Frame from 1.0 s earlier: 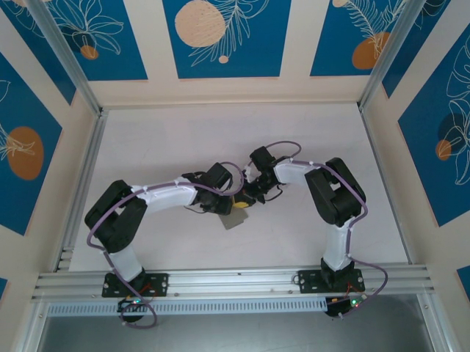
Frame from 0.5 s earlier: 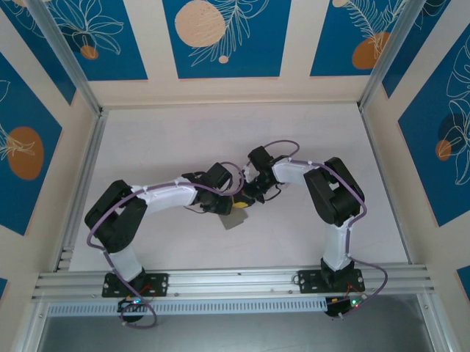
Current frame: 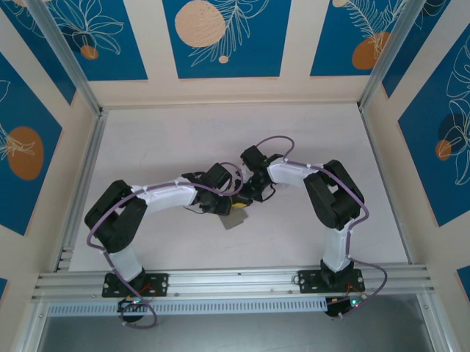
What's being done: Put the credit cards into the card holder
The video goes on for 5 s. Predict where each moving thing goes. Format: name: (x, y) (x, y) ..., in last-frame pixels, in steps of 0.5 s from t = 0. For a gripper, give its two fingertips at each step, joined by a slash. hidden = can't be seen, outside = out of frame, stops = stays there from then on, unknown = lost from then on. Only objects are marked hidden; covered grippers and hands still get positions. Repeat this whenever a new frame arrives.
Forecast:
robot's left gripper: (222, 210)/(228, 211) (223, 210)/(228, 211) (223, 209)/(229, 210) (223, 209)/(229, 210) (223, 209)/(229, 210) (223, 209)/(229, 210) (223, 210)/(229, 211) (212, 201)/(223, 203) (150, 163)/(179, 162) (128, 168)/(154, 166) (134, 168)/(160, 167)
robot's right gripper: (233, 207)/(233, 207) (233, 206)/(233, 206) (234, 206)/(235, 206) (234, 206)/(234, 206) (233, 207)/(233, 207) (233, 208)/(234, 209) (234, 209)/(234, 209) (231, 200)/(240, 201) (262, 157)/(288, 159) (308, 166)/(334, 170) (305, 162)/(329, 165)

